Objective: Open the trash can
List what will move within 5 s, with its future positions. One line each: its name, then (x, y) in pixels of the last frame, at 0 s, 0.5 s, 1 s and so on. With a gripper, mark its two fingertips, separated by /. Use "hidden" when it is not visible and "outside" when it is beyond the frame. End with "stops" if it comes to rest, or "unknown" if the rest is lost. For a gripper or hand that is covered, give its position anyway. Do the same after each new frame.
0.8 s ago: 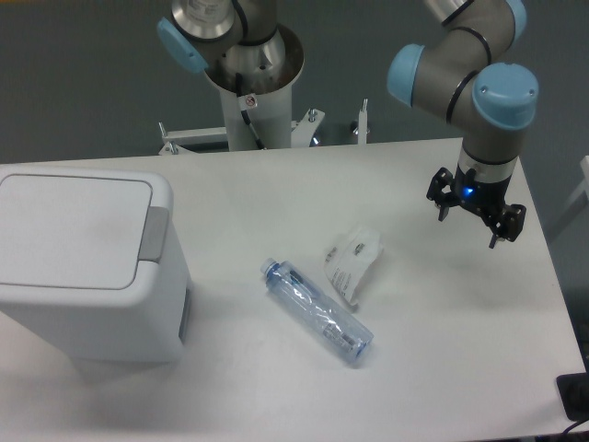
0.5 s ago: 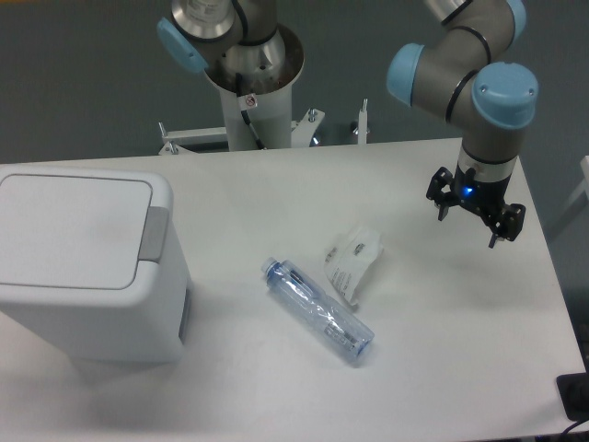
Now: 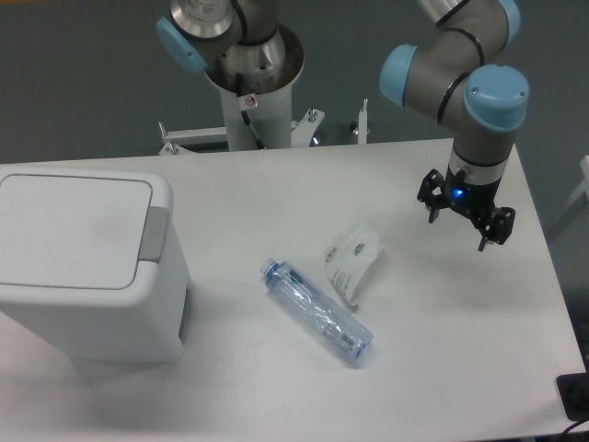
white trash can lid: (72, 231) (72, 231) (72, 231) (72, 231) (72, 231) (72, 231) (72, 231) (42, 213) (8, 194) (8, 200) (8, 200)
gripper: (481, 246)/(436, 221) (461, 252)/(412, 230) (403, 279)/(352, 260) (348, 300)/(295, 281) (278, 280)/(220, 252) (234, 268)/(174, 234) (222, 272)/(163, 239) (221, 276)/(163, 243) (221, 275)/(162, 242) (292, 275)/(232, 246) (437, 286)/(384, 270)

